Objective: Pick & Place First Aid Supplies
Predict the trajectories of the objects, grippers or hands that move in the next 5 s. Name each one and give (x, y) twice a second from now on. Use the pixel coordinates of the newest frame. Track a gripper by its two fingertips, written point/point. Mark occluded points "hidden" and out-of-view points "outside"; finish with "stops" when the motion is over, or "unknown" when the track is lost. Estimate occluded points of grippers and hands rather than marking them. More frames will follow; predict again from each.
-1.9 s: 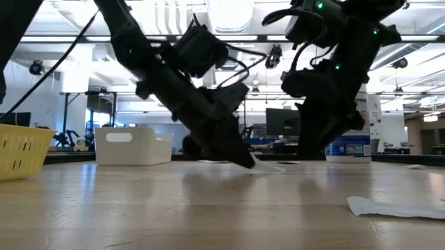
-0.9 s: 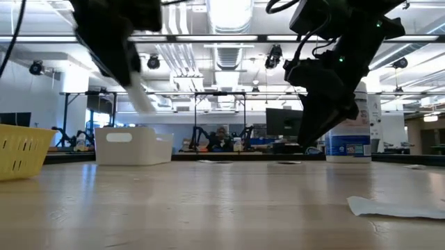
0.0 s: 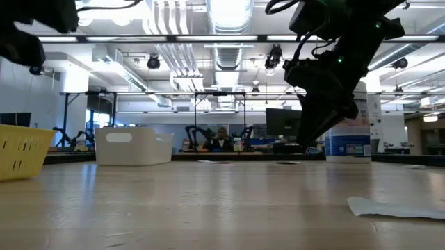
small white wipe packet: (289, 162) (289, 162) (289, 162) (289, 162) (289, 162) (289, 162) (289, 162) (288, 163) (283, 163) (279, 164) (268, 166)
robot's left gripper: outside outside outside (100, 58)/(86, 51) (178, 54)/(173, 47) (197, 77)/(195, 71) (195, 79)/(192, 73) (195, 79)/(192, 73) (194, 80)/(191, 74) (192, 84)/(189, 78) (185, 95)/(182, 90)
robot's right gripper: (298, 143)/(302, 144) (299, 143)/(302, 144) (301, 143)/(305, 144) (338, 135)/(341, 135) (329, 124)/(333, 124) (286, 110)/(290, 111) (275, 109)/(275, 108) (281, 148)/(282, 146) (285, 163)/(287, 162) (279, 167)/(280, 166) (268, 170)/(269, 169)

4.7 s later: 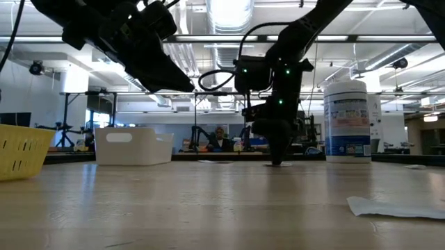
small white wipe packet: (277, 165) (261, 168) (249, 170) (245, 171) (241, 172) (242, 172) (243, 172) (244, 171) (245, 170) (244, 170) (242, 167)
robot's left gripper: (190, 87)/(187, 81) (177, 106)/(174, 101) (173, 112)/(170, 107) (189, 128)/(187, 124) (221, 145)/(221, 142) (228, 168)/(229, 167) (223, 174)/(225, 173) (223, 175)/(225, 175) (223, 175)/(225, 174) (223, 174)/(225, 175) (226, 167)/(228, 167)
robot's right gripper: (277, 168)/(278, 167) (260, 170)/(261, 170) (244, 168)/(246, 169) (234, 115)/(235, 118) (271, 119)/(271, 123) (258, 130)/(260, 134) (254, 132)/(259, 138) (254, 157)/(261, 163) (252, 167)/(259, 174) (250, 165)/(254, 169) (251, 164)/(251, 164)

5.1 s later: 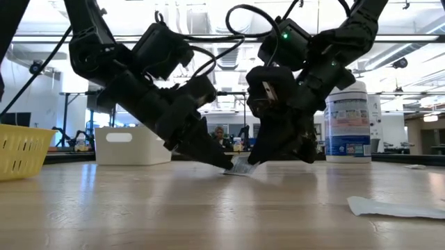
small white wipe packet: (241, 166) (286, 145) (343, 115) (416, 69) hidden hidden hidden hidden hidden hidden hidden
robot's left gripper: (227, 164)/(229, 163) (222, 132)/(223, 130) (215, 130)/(216, 128) (214, 131)/(215, 129) (214, 130)/(215, 129) (216, 128)/(217, 127) (216, 128)/(217, 127) (217, 127)/(217, 126) (217, 127)/(217, 126) (217, 129)/(217, 128) (227, 108)/(231, 109)
robot's right gripper: (251, 163)/(251, 163) (284, 164)/(284, 164) (350, 116)/(350, 116) outside outside outside outside outside outside outside (385, 32)/(384, 44)

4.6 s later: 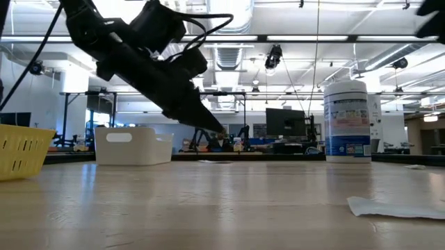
blue striped bandage packet: (216, 162) (216, 162) (216, 162) (216, 162) (234, 164) (251, 167) (257, 169) stops
robot's left gripper: (218, 128)/(219, 127) (223, 111)/(226, 112) (210, 131)/(215, 132) (214, 151)/(218, 153) (225, 164)/(228, 166) (243, 172)/(245, 173) (249, 170)/(248, 171) (250, 156)/(247, 157) (245, 165)/(244, 168) (238, 174)/(238, 175) (232, 179)/(232, 180)
robot's right gripper: (430, 16)/(428, 35) (380, 41)/(380, 51) (363, 81)/(365, 85) (360, 83)/(362, 86) (358, 81)/(360, 85) (354, 82)/(356, 86) (341, 85)/(344, 88) (328, 87)/(332, 90) (312, 100)/(317, 103) (290, 123)/(295, 125) (273, 155)/(277, 156)

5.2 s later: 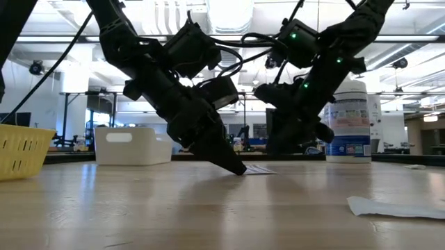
blue striped bandage packet: (254, 169) (254, 169) (255, 167) (255, 165) (257, 161) (258, 150) (270, 125) (282, 104) (277, 90) (273, 81) (271, 83)
robot's left gripper: (233, 179)/(232, 180) (233, 179)/(232, 180) (233, 179)/(232, 181) (235, 178)/(234, 179) (237, 175)/(237, 176) (229, 161)/(229, 162) (227, 133)/(226, 132) (239, 96)/(237, 89) (252, 74)/(251, 64) (255, 74)/(255, 65) (255, 69)/(255, 64)
robot's right gripper: (267, 152)/(273, 155) (252, 162)/(260, 167) (251, 164)/(259, 170) (254, 164)/(259, 169) (258, 167)/(258, 167) (257, 158)/(257, 158) (274, 128)/(274, 128) (288, 101)/(288, 101) (285, 91)/(285, 91) (275, 81)/(275, 81) (273, 83)/(273, 83)

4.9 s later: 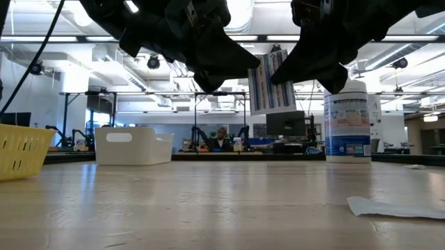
blue striped bandage packet: (271, 83) (271, 84) (269, 82) (267, 90) (267, 97) (264, 95) (258, 87) (244, 104) (211, 107) (166, 103) (151, 124)
robot's left gripper: (255, 70)/(255, 63) (252, 72)/(252, 71) (250, 72)/(250, 72) (252, 70)/(252, 67) (252, 73)/(252, 70) (250, 80)/(250, 70) (251, 75)/(251, 72) (249, 80)/(249, 80) (215, 95)/(215, 95) (163, 84)/(163, 84) (152, 107)/(152, 107)
robot's right gripper: (274, 83)/(274, 83) (273, 84)/(273, 84) (272, 84)/(273, 84) (267, 77)/(268, 80) (268, 79)/(268, 79) (266, 77)/(266, 77) (261, 70)/(261, 70) (258, 69)/(261, 74) (288, 68)/(292, 77) (299, 98)/(303, 103) (304, 107)/(307, 111)

